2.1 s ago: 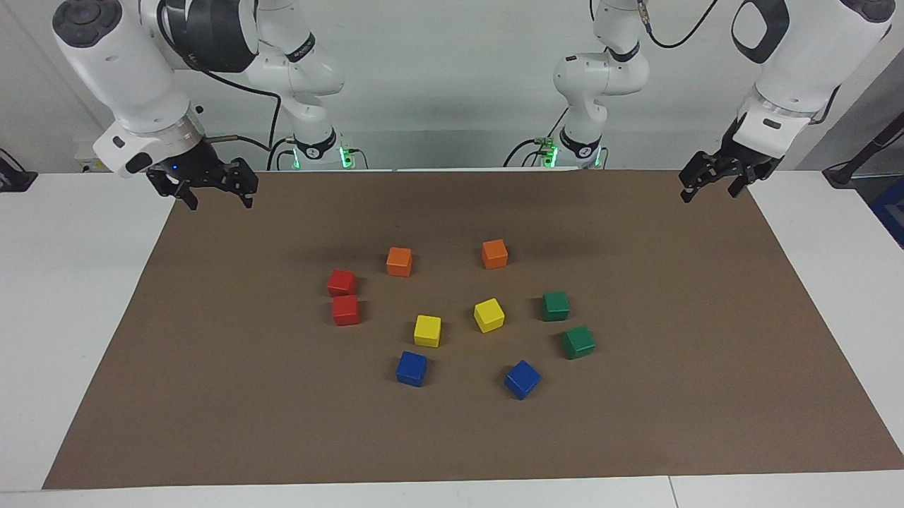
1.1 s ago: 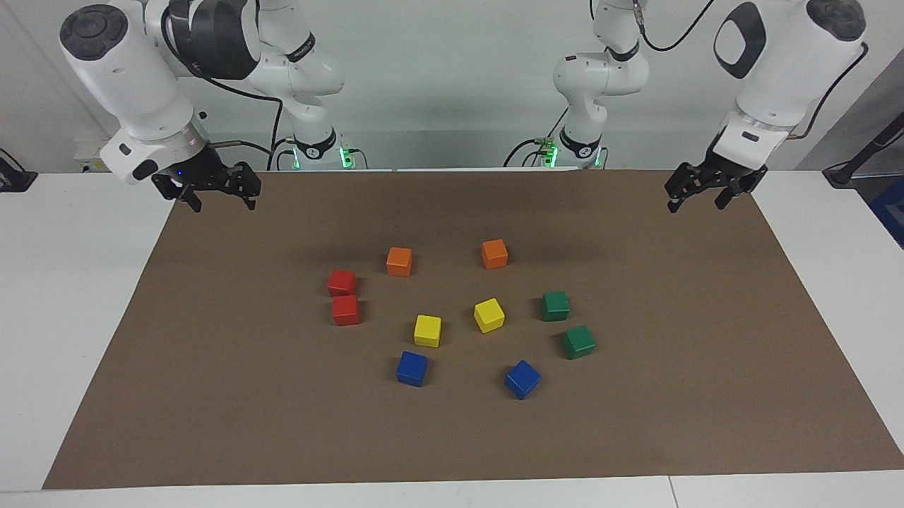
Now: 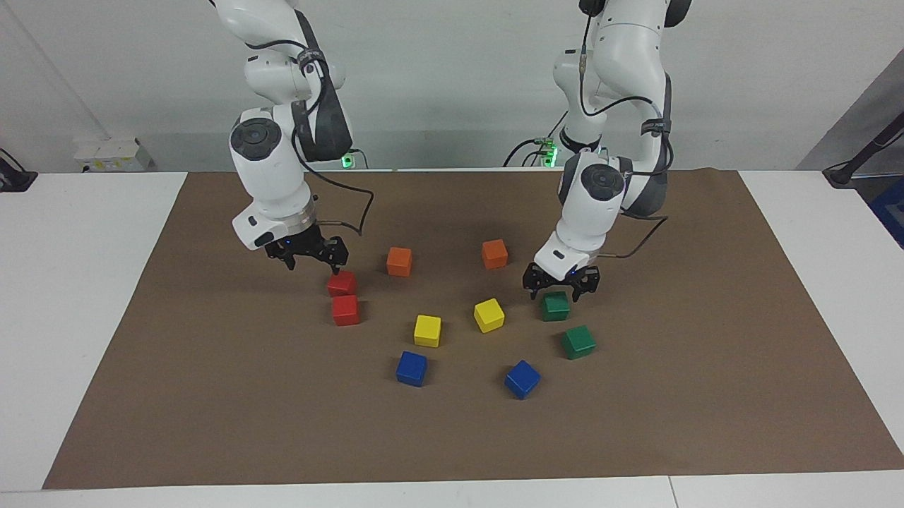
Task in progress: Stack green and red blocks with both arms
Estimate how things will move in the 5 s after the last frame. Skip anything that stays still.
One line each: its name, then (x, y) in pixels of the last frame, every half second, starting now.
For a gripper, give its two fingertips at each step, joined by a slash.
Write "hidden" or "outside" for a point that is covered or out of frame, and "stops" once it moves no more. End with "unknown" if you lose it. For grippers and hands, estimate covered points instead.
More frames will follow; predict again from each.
red block: (342, 284) (342, 284) (342, 284) (342, 284) (342, 284) (339, 284) (317, 283) (257, 295) (250, 304) stops
green block: (555, 306) (555, 306) (554, 306) (557, 306) (615, 291) (725, 271) (712, 282) stops
robot's left gripper: (536, 298)/(574, 299) (532, 302)/(569, 303) (535, 305)/(563, 306) (543, 307)/(564, 308) (601, 290)/(623, 288) (706, 271)/(727, 269) (697, 279)/(718, 279) (697, 285)/(717, 284) (696, 284)/(723, 284) (697, 284)/(736, 281) (598, 300)/(635, 291)
robot's right gripper: (293, 267)/(335, 272) (311, 275)/(350, 282) (315, 279)/(352, 286) (318, 278)/(355, 284) (321, 282)/(357, 288) (327, 290)/(356, 294) (311, 285)/(334, 287) (244, 300)/(269, 298) (239, 311)/(264, 308) stops

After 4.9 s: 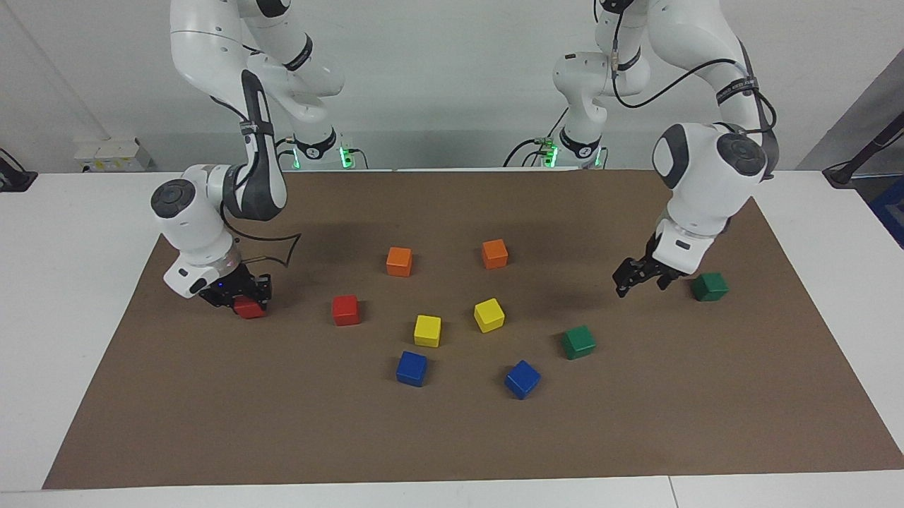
red block: (346, 310) (346, 310) (346, 310) (346, 310) (346, 310) (346, 310) (346, 310) (344, 311) (336, 312) (321, 310) (291, 300)
green block: (578, 341) (578, 341) (580, 341) (582, 340) (605, 329) (660, 301) (707, 276) (731, 262) (727, 264) (724, 267) (722, 270)
robot's left gripper: (605, 297)/(642, 289) (570, 340)/(606, 330) (572, 354)/(607, 344) (573, 356)/(594, 350) (578, 352)/(597, 346) (666, 305)/(689, 301) (715, 267)/(738, 269) (716, 272)/(739, 274) (713, 275)/(736, 275) (709, 278)/(731, 278) (708, 282)/(730, 281)
robot's right gripper: (238, 311)/(261, 308) (238, 313)/(261, 310) (226, 313)/(267, 307) (223, 291)/(269, 286) (314, 286)/(358, 286) (317, 299)/(359, 299) (320, 302)/(361, 303) (323, 302)/(362, 301) (319, 305)/(354, 303) (319, 308)/(342, 306) (289, 298)/(314, 296)

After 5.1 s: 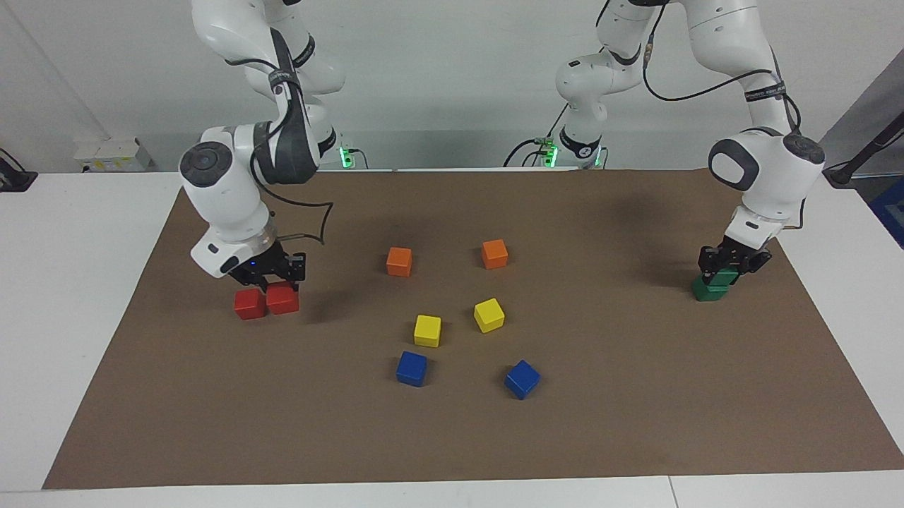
red block: (282, 298) (233, 275) (228, 282) (229, 289) (230, 293) (235, 295) stops
robot's left gripper: (709, 282)/(731, 282) (709, 282)/(731, 282) (705, 282)/(733, 282) (704, 280)/(742, 280) (726, 264)/(766, 266) (721, 230)/(762, 229) (715, 207)/(755, 202) (699, 198)/(741, 194) (693, 196)/(737, 191) (701, 198)/(746, 193) (701, 198)/(746, 193)
robot's right gripper: (270, 291)/(295, 289) (219, 267)/(247, 265) (213, 277)/(239, 274) (214, 281)/(240, 280) (218, 286)/(243, 284) (222, 289)/(247, 287) stops

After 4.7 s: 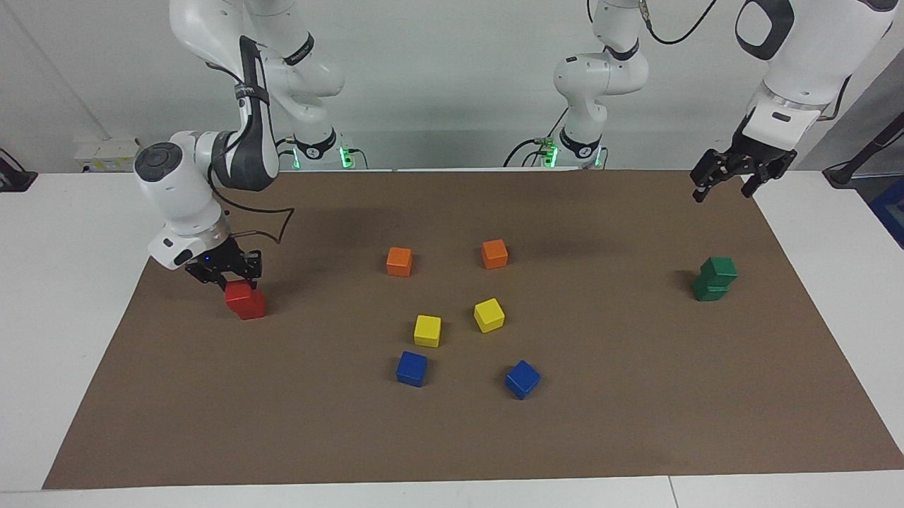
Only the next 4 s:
robot's right gripper: (227, 289)/(252, 287) (227, 289)/(252, 287) (228, 288)/(253, 286) (228, 288)/(253, 286) (226, 286)/(264, 283) (224, 276)/(269, 273) (212, 218)/(263, 215) (200, 184)/(252, 182) (199, 192)/(251, 189)

